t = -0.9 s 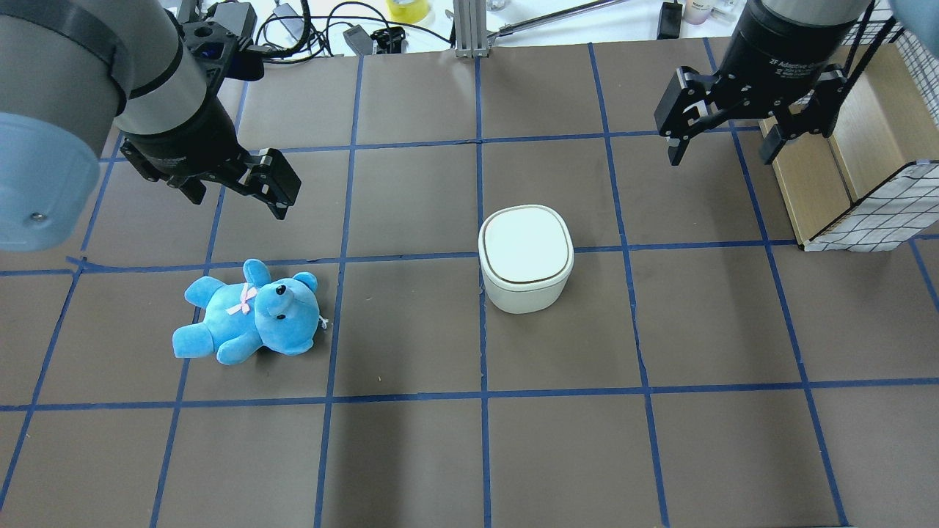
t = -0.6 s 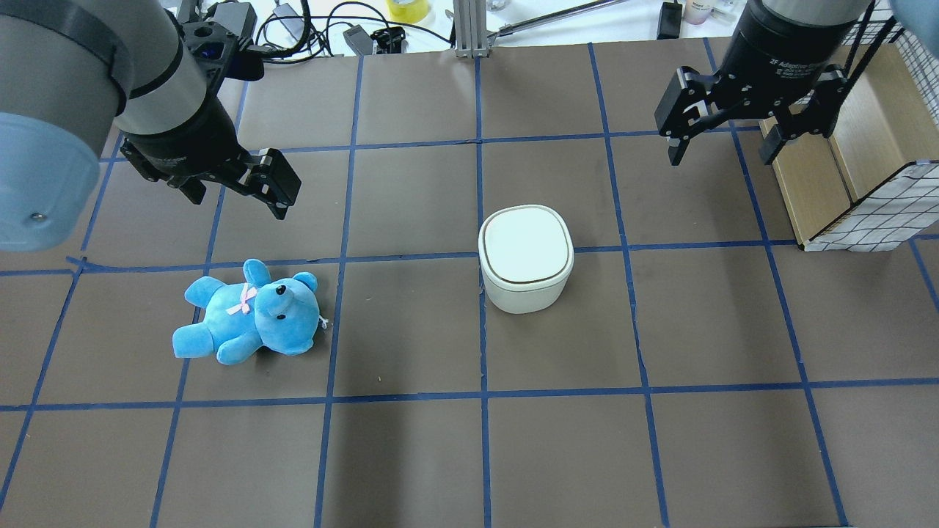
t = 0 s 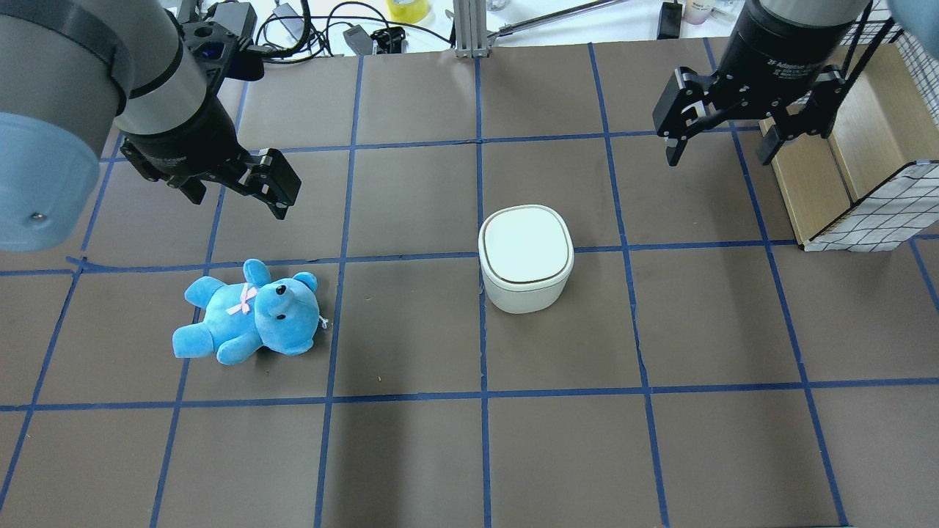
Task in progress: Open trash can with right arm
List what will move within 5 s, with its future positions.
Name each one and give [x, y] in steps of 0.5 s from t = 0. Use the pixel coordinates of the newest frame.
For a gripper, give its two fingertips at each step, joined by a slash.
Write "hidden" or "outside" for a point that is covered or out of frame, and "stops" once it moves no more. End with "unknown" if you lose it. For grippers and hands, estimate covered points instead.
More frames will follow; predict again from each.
robot's right gripper: [674, 160]/[759, 160] [676, 159]/[761, 159] [675, 160]/[760, 160] [674, 160]/[759, 160] [674, 160]/[759, 160] [673, 160]/[758, 160] [672, 160]/[757, 160] [671, 159]/[755, 159] [671, 157]/[749, 157] [680, 168]/[690, 168] [632, 175]/[633, 175]

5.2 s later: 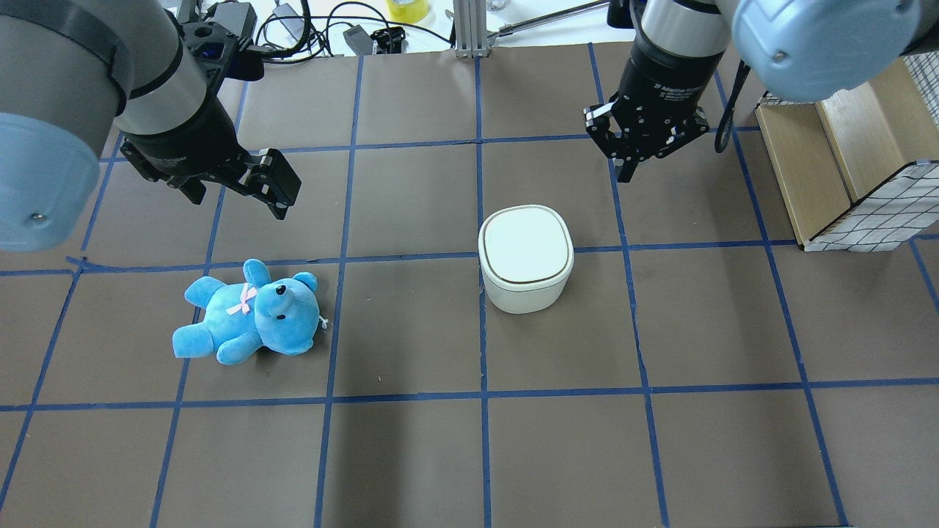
robot's right gripper: [614, 180]/[614, 180] [588, 203]/[589, 203] [575, 228]/[575, 228] [563, 237]/[563, 237] [561, 240]/[561, 240] [560, 241]/[560, 241] [560, 243]/[560, 243] [560, 230]/[560, 230] [568, 199]/[569, 199] [577, 162]/[637, 161] [632, 140]/[709, 145]

